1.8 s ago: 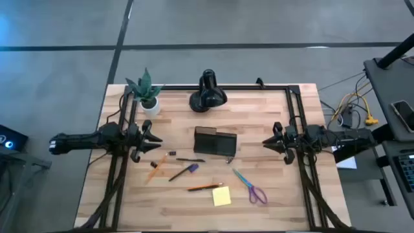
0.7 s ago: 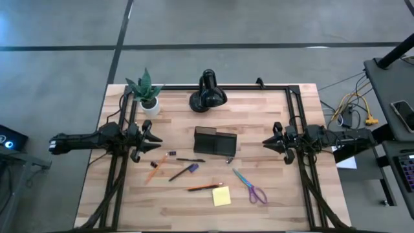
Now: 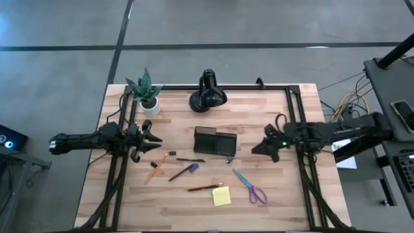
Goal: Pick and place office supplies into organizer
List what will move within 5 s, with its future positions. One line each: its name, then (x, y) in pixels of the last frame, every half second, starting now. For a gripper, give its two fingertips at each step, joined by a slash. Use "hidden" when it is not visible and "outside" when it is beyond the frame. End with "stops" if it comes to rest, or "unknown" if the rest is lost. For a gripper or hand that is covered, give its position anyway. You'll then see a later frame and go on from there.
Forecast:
purple-handled scissors: (251, 188) (251, 188) (251, 188) (251, 188) (252, 188) (252, 188) hidden hidden hidden (223, 132) (218, 124)
robot's right gripper: (250, 152)/(250, 151) (256, 176)/(259, 173) (254, 198)/(260, 192) (252, 196)/(257, 190) (258, 200)/(262, 192) (257, 198)/(260, 190) (259, 194)/(262, 188) (255, 188)/(256, 186) (244, 152)/(244, 150) (242, 117)/(241, 115) (226, 114)/(225, 113)

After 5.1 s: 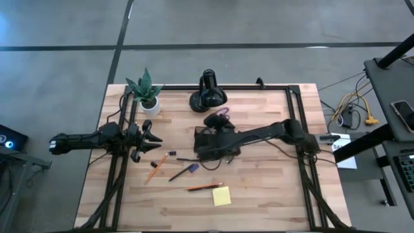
purple-handled scissors: (217, 123) (208, 127) stops
robot's right gripper: (223, 116)/(221, 115) (215, 124)/(212, 121) (212, 143)/(211, 138) (216, 165)/(217, 160) (231, 173)/(234, 169) (237, 165)/(239, 159) (230, 164)/(234, 157) (228, 163)/(231, 156) (228, 161)/(230, 158) (229, 161)/(229, 161) (223, 162)/(223, 162)

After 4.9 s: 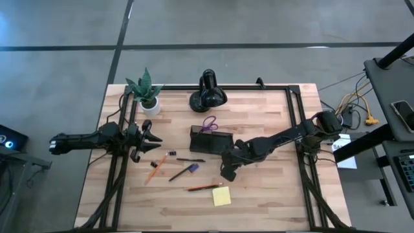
robot's left gripper: (162, 142)/(161, 145) (162, 142)/(161, 145) (162, 142)/(161, 145) (162, 142)/(161, 145) (162, 142)/(161, 145) (157, 136)/(156, 140) (137, 124)/(133, 125) (151, 134)/(148, 136) (163, 139)/(161, 142) (168, 141)/(169, 145) (176, 148)/(177, 153)
robot's right gripper: (225, 163)/(225, 163) (199, 151)/(199, 151) (191, 146)/(191, 146) (192, 145)/(192, 144) (181, 147)/(183, 140) (187, 138)/(190, 133) (206, 153)/(209, 148) (217, 167)/(222, 164) (193, 144)/(193, 143) (222, 113)/(223, 110) (246, 112)/(248, 105)

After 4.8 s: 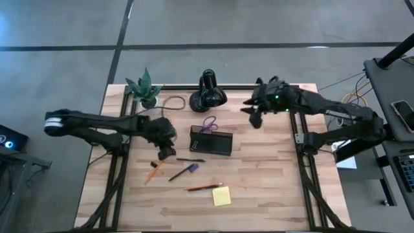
black binder clip: (171, 153) (171, 153) (171, 153) (171, 153) (174, 152) (184, 144) (197, 144) hidden (202, 145) stops
robot's left gripper: (174, 145)/(175, 150) (174, 143)/(175, 148) (172, 147)/(173, 151) (173, 149)/(173, 152) (173, 152)/(173, 152) (186, 140)/(186, 140) (200, 144)/(200, 144) (203, 146)/(203, 148) (163, 155)/(163, 159) (154, 159)/(154, 162) (156, 159)/(156, 163)

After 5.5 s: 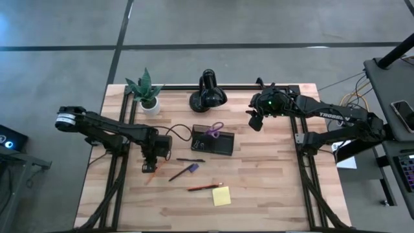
black binder clip: (155, 164) hidden hidden hidden hidden hidden hidden hidden hidden (202, 146) hidden
orange pencil: (157, 170) (166, 173) stops
robot's left gripper: (155, 163)/(155, 164) (166, 159)/(166, 159) (172, 153)/(172, 153) (167, 154)/(168, 160) (165, 157)/(166, 163) (165, 162)/(165, 162) (168, 160)/(168, 160) (191, 143)/(191, 143) (207, 143)/(207, 143) (190, 143)/(191, 146) (193, 142)/(195, 147)
robot's right gripper: (246, 111)/(248, 107) (246, 111)/(248, 107) (246, 111)/(248, 107) (247, 112)/(249, 107) (247, 112)/(249, 107) (247, 112)/(249, 107) (247, 112)/(249, 107) (253, 100)/(256, 96) (258, 104)/(261, 100) (258, 105)/(261, 100) (253, 108)/(257, 104)

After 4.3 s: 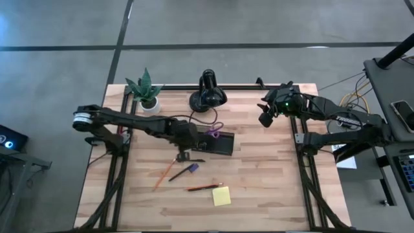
robot's left gripper: (191, 145)/(192, 145) (187, 142)/(189, 148) (197, 147)/(200, 152) (200, 166)/(204, 172) (197, 166)/(200, 171) (195, 164)/(198, 170) (196, 166)/(199, 172) (196, 164)/(199, 170) (194, 163)/(198, 168) (194, 166)/(194, 166) (206, 155)/(206, 155)
robot's right gripper: (258, 105)/(261, 100) (255, 109)/(258, 104) (254, 109)/(257, 104) (262, 116)/(264, 111) (261, 116)/(263, 110) (259, 116)/(261, 110) stops

